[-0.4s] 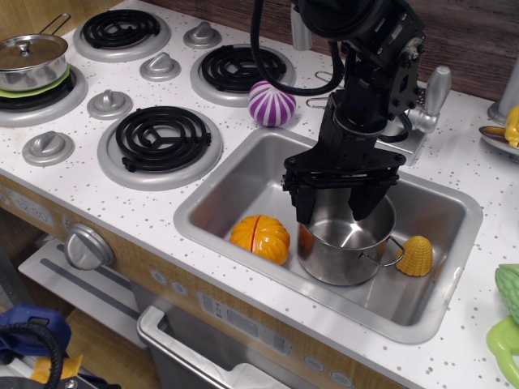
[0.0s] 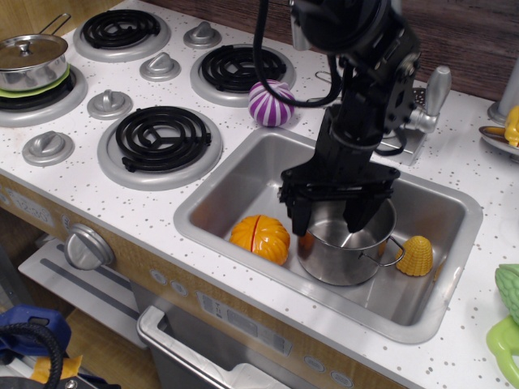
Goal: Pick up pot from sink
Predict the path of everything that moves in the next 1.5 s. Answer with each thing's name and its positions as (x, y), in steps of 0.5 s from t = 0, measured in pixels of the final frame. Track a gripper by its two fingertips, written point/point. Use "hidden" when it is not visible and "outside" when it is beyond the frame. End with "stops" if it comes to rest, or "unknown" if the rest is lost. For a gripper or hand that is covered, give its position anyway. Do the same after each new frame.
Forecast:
steel pot with two handles: (345, 233) (346, 235) (356, 240) (365, 246)
black robot gripper: (299, 234)/(354, 231) (299, 252)/(350, 246) (307, 258)/(341, 252) (315, 264)/(331, 257)

